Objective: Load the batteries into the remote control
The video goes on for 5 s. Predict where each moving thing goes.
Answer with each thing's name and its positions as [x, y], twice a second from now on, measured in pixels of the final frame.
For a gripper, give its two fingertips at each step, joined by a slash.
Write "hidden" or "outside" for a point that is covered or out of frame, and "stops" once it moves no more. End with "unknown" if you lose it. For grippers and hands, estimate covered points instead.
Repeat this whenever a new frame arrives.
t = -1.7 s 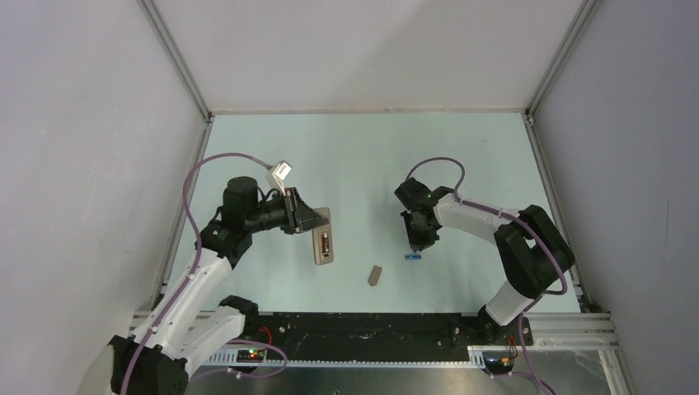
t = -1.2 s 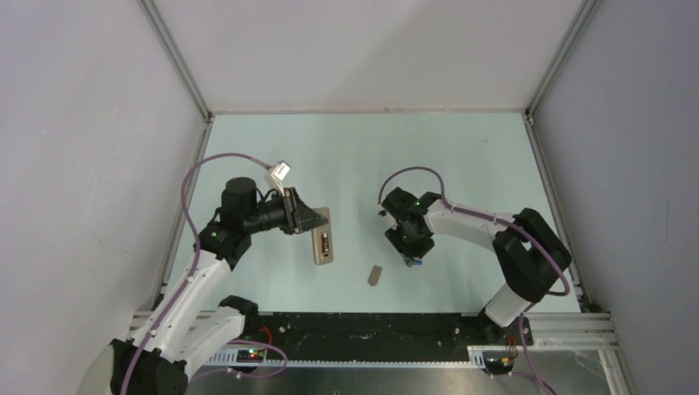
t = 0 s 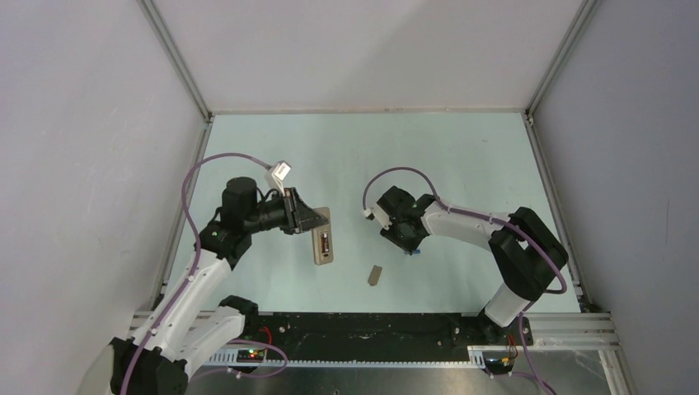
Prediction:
beige remote control: [322, 236] [322, 236] [322, 238] [323, 238] [329, 237] [346, 229] [360, 208] [367, 210] [371, 216] stops
blue battery: [413, 252] [411, 251] [411, 252] hidden [383, 242] [358, 238] [365, 217] [370, 220] [370, 228] stops
robot's left gripper: [324, 219]/[327, 219] [324, 219]/[327, 219] [324, 221]/[327, 221] [324, 221]/[327, 221] [328, 224]/[331, 224] [349, 214]/[350, 213] [364, 187]/[365, 185] [372, 194]/[374, 192] [377, 202]/[378, 200] stops
robot's right gripper: [408, 250]/[412, 243] [408, 248]/[412, 242] [412, 253]/[415, 247] [411, 250]/[412, 249] [378, 239]/[379, 238] [357, 240]/[359, 240] [363, 209]/[364, 209] [368, 222]/[369, 222] [367, 228]/[369, 228] stops

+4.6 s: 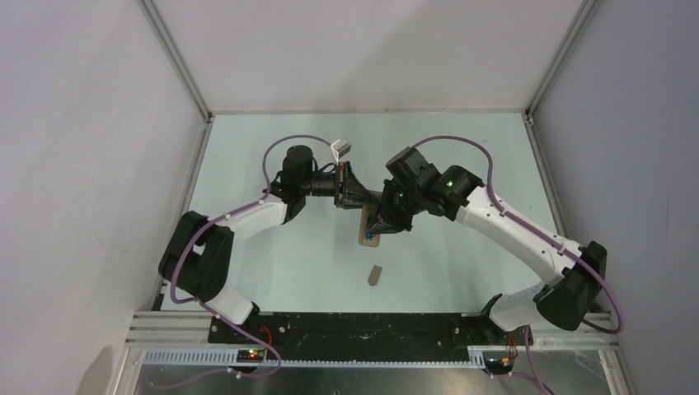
robot's right gripper: [370, 230]/[371, 231] [368, 230]/[371, 232] [366, 222]/[377, 228] [372, 250]/[377, 247] [381, 236]/[384, 233] [375, 239]/[377, 237] [372, 239]/[374, 237] [371, 236]/[373, 235] [370, 229]/[372, 228] [373, 231]/[376, 229] [377, 238]/[378, 237]

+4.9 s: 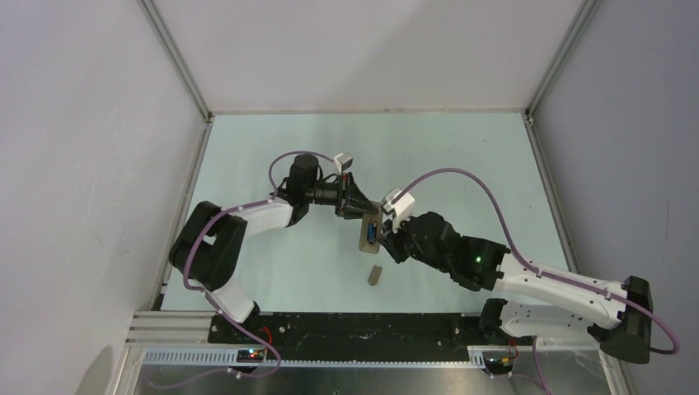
robot's right gripper: [378, 238]/[379, 237] [374, 238]/[374, 238] [373, 238]/[373, 238] [372, 240]/[372, 239] [371, 239]/[371, 239] [371, 237]/[371, 237] [370, 238]/[370, 238] [371, 237]/[371, 237] [370, 237]/[370, 237] stops

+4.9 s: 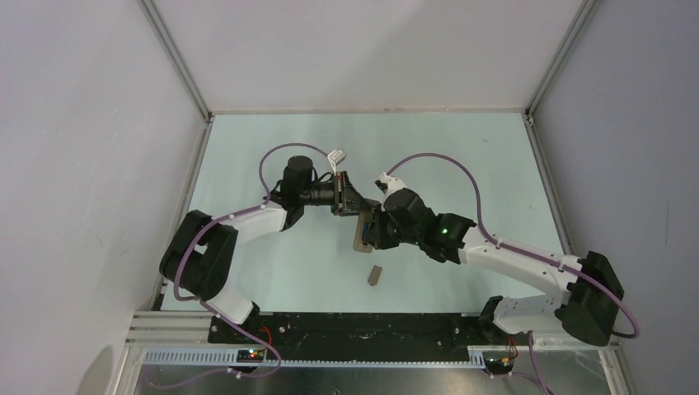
beige remote control: [366, 226] [364, 229] [356, 233] [342, 233] [328, 229] [316, 225] [315, 230] [316, 233] stops
blue battery: [366, 231] [363, 235] [355, 241] [342, 241] [330, 236] [319, 232] [317, 237] [318, 239] stops
robot's left gripper: [374, 211]/[375, 209] [376, 211]/[377, 210] [360, 217]/[361, 218] [349, 217]/[352, 218] [328, 211]/[332, 210] [313, 209]/[316, 208] [314, 213]/[317, 212] stops
robot's right gripper: [365, 237]/[365, 237] [390, 220]/[393, 220] [394, 247]/[407, 249] [374, 269]/[390, 272] [365, 272]/[381, 274] [363, 275]/[372, 276] [369, 275]/[374, 274] [369, 274]/[386, 269] [376, 280]/[387, 277] [381, 278]/[388, 276] [349, 261]/[355, 258]

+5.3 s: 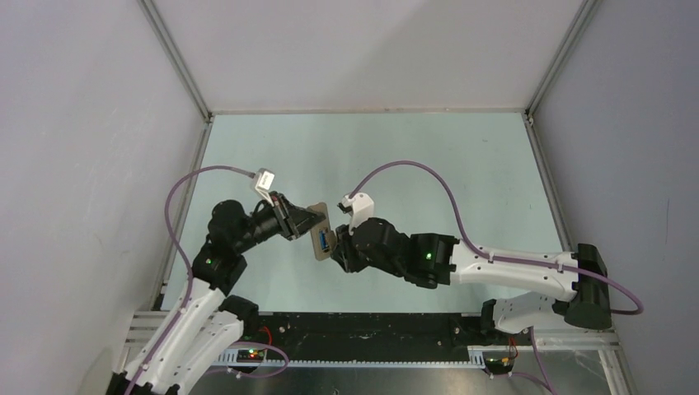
beige remote control: [320, 231] [318, 225] [318, 225] [319, 226] [321, 226] [323, 227] [328, 231] [333, 237] [337, 233] [341, 227] [340, 226]
robot's left gripper: [320, 212]/[323, 213] [316, 208]/[320, 211] [317, 208]/[321, 211] [318, 209]/[322, 211] [320, 209]/[324, 212] [323, 210]/[326, 212] [329, 212]/[332, 213] [334, 218]/[336, 218] [337, 212]/[339, 212] [343, 206]/[345, 204] [344, 204]/[345, 202]
robot's right gripper: [333, 253]/[340, 249] [331, 250]/[337, 247] [326, 247]/[333, 243] [328, 248]/[335, 245] [328, 245]/[335, 242] [329, 245]/[336, 241] [333, 247]/[340, 245] [332, 250]/[345, 245] [327, 243]/[358, 235] [337, 233]/[364, 231] [326, 234]/[345, 227]

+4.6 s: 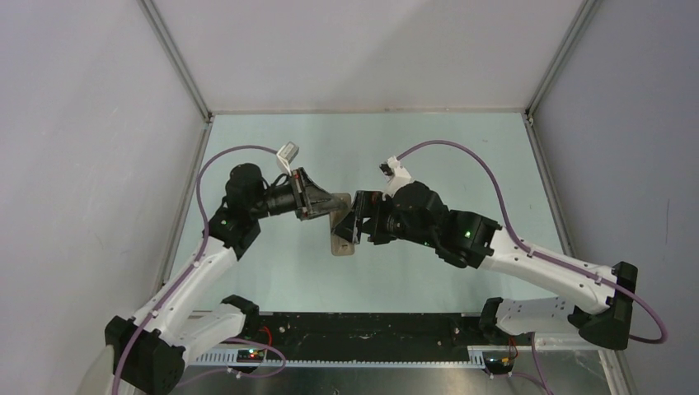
beige remote control: [342, 225] [339, 226] [335, 229] [333, 229] [332, 227] [329, 221] [324, 216] [321, 218] [319, 219] [316, 219] [312, 219]
beige battery cover: [342, 232] [338, 235] [335, 238] [333, 238] [332, 235] [329, 229] [325, 223] hidden hidden hidden hidden
robot's left gripper: [344, 204]/[345, 203] [343, 204]/[343, 202] [340, 207]/[340, 205] [339, 207]/[338, 205] [338, 203]/[337, 202] [338, 195]/[337, 195] [322, 196]/[325, 194] [317, 203]/[321, 200] [316, 203]/[320, 201] [314, 203]/[319, 200] [310, 208]/[324, 202]
robot's right gripper: [333, 229]/[359, 227] [328, 240]/[342, 233] [327, 237]/[333, 232] [326, 236]/[330, 233] [326, 233]/[328, 230] [335, 231]/[347, 220] [323, 232]/[351, 223] [316, 238]/[346, 228] [310, 244]/[329, 237] [308, 245]/[323, 239] [303, 246]/[317, 240]

